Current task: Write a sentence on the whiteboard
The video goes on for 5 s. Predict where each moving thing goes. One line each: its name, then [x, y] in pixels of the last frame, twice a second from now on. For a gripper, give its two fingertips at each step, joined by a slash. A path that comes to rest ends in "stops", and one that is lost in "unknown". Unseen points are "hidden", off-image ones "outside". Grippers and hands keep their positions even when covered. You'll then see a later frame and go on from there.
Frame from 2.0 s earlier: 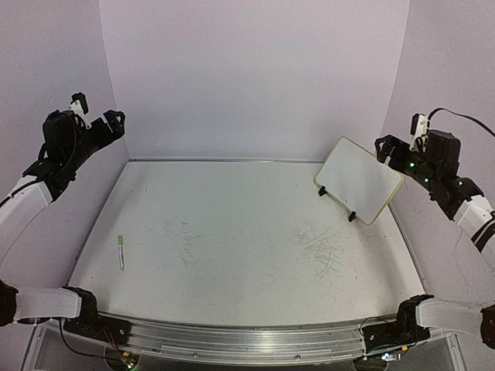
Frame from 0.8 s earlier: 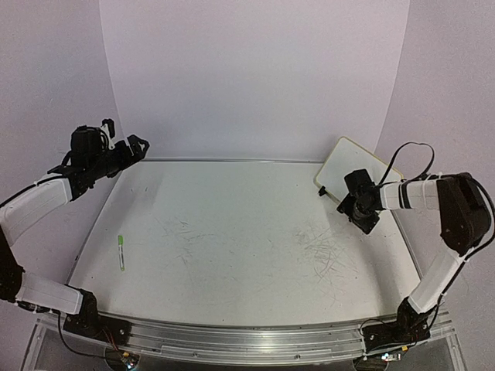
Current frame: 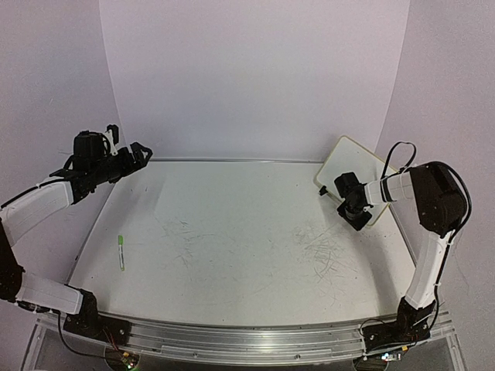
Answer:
yellow-framed whiteboard: [358, 180] [358, 180] [357, 181] [356, 182] [354, 182] [321, 189] [285, 212] [280, 216] stops
green marker cap: [121, 240] [121, 240] [121, 240] [121, 240] [121, 240] [121, 240] [121, 240] [121, 240] [121, 240] [109, 243] [111, 243]
robot's left gripper: [129, 165]/[151, 153] [130, 165]/[151, 153] [135, 170]/[154, 157] [138, 170]/[157, 157] [137, 168]/[156, 156] [143, 173]/[163, 161] [155, 178]/[175, 167] [149, 183]/[171, 172] [111, 212]/[134, 204] [104, 243]/[120, 239] [107, 246]/[118, 242]
robot's right gripper: [351, 215]/[360, 223] [351, 216]/[357, 221] [352, 219]/[355, 221] [349, 218]/[358, 225] [353, 219]/[356, 221] [333, 230]/[337, 231] [306, 249]/[309, 248] [305, 249]/[314, 247] [305, 233]/[321, 231] [320, 222]/[338, 221] [319, 224]/[336, 222]

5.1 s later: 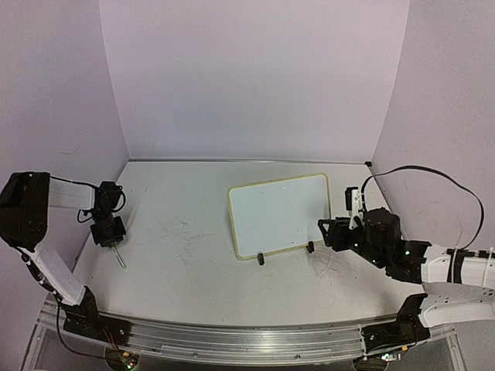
white marker pen: [118, 255] [137, 234] [187, 181] [221, 172] [243, 172] [250, 176] [267, 193] [269, 207] [270, 209] [269, 211] [268, 214]
green marker cap: [112, 243] [132, 220] [182, 163] [214, 154] [233, 151] [237, 158] [246, 179] [245, 197] [243, 201] [241, 203] [240, 206]
robot's left gripper: [109, 245]/[116, 243] [114, 242]/[117, 241] [176, 166]/[178, 163] [230, 150]/[232, 148] [232, 152]/[234, 149] [219, 154]/[234, 140] [234, 168]/[242, 170] [239, 209]/[243, 205] [240, 215]/[245, 205] [243, 218]/[247, 211] [242, 216]/[246, 209]
robot's right gripper: [319, 222]/[335, 221] [321, 217]/[341, 216] [292, 187]/[319, 184] [238, 183]/[256, 185] [239, 180]/[242, 181] [254, 187]/[256, 186] [275, 217]/[276, 215] [278, 216]/[279, 213] [279, 217]/[280, 214] [276, 217]/[277, 213] [275, 221]/[276, 217]

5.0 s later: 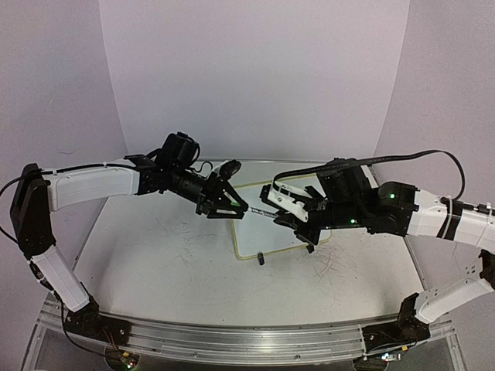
white marker pen: [268, 214] [266, 212] [261, 162] [261, 131] [264, 119] [268, 128] [270, 134] [271, 136] [273, 140] [275, 150] [275, 155]
green marker cap: [240, 206] [238, 202] [234, 162] [234, 138] [236, 130] [239, 137] [242, 142] [243, 144] [244, 148] [247, 156] [248, 160]
robot's left gripper: [243, 215]/[246, 209] [244, 207]/[245, 205] [241, 169]/[243, 168] [238, 122]/[239, 122] [245, 129]/[245, 128] [250, 142]/[250, 141] [250, 143]/[250, 142] [251, 143]/[250, 143] [251, 146]/[251, 145] [256, 159]/[256, 158] [256, 161]/[256, 160]
robot's right gripper: [275, 221]/[276, 217] [274, 221]/[278, 211] [290, 189]/[317, 176] [276, 156]/[290, 163] [263, 134]/[265, 141] [263, 129]/[261, 132] [260, 134]/[259, 135] [262, 135]/[261, 136] [276, 134]/[273, 138] [271, 144]/[270, 146] [269, 155]/[268, 157]

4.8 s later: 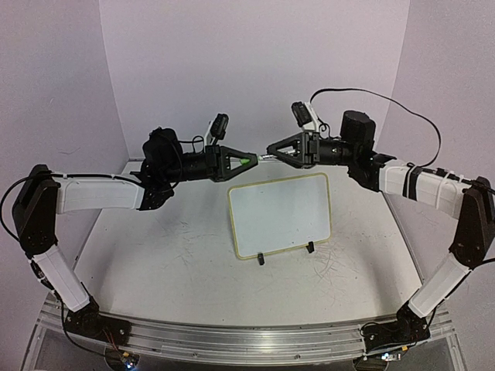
white marker pen: [276, 155] [274, 153] [274, 155] [289, 156] [336, 147] [361, 143] [359, 148] [352, 154] [340, 160] [328, 166] [306, 179]
green marker cap: [248, 160] [247, 159] [247, 160] [235, 172] [203, 198] [186, 213] hidden [186, 239] stops
robot's left gripper: [256, 160]/[256, 159] [255, 160]/[255, 159] [255, 161]/[255, 160] [231, 162]/[231, 161] [192, 172]/[193, 170] [193, 230]/[196, 230] [178, 234]/[184, 234] [172, 227]/[188, 226] [171, 202]/[194, 198] [186, 201]/[204, 197] [211, 206]/[221, 203]
robot's right gripper: [269, 150]/[268, 152] [266, 153]/[266, 154] [266, 156]/[266, 156] [287, 161]/[287, 162] [345, 140]/[346, 140] [360, 140]/[362, 141] [359, 147]/[360, 147] [352, 154]/[353, 154] [353, 159]/[355, 159] [336, 164]/[338, 164] [284, 188]/[286, 187]

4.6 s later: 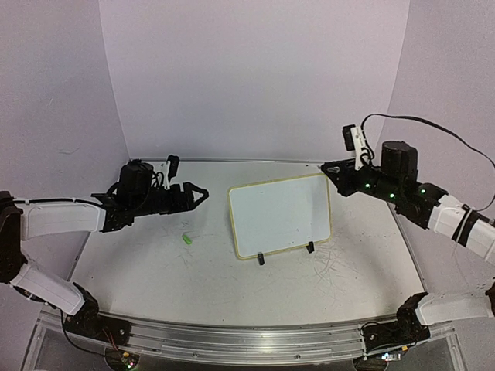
white marker pen: [326, 167] [301, 182] [277, 198] [262, 209] [261, 211] [262, 208] [260, 206] [258, 204] [258, 202] [256, 203] [251, 206]
robot's left gripper: [191, 199]/[207, 195] [213, 209]/[222, 205] [225, 217]/[231, 216] [230, 211]/[234, 211] [231, 210]/[234, 210] [229, 208]/[233, 207] [230, 199]/[233, 198] stops
robot's right gripper: [323, 168]/[325, 167] [276, 194]/[277, 193] [256, 209]/[257, 208] [257, 208]/[259, 206] [258, 207]/[260, 206] [257, 206]/[259, 205] [255, 206]/[257, 205] [253, 205]/[255, 203] [252, 202]/[254, 201] [252, 202]/[254, 200] [247, 206]/[249, 204]

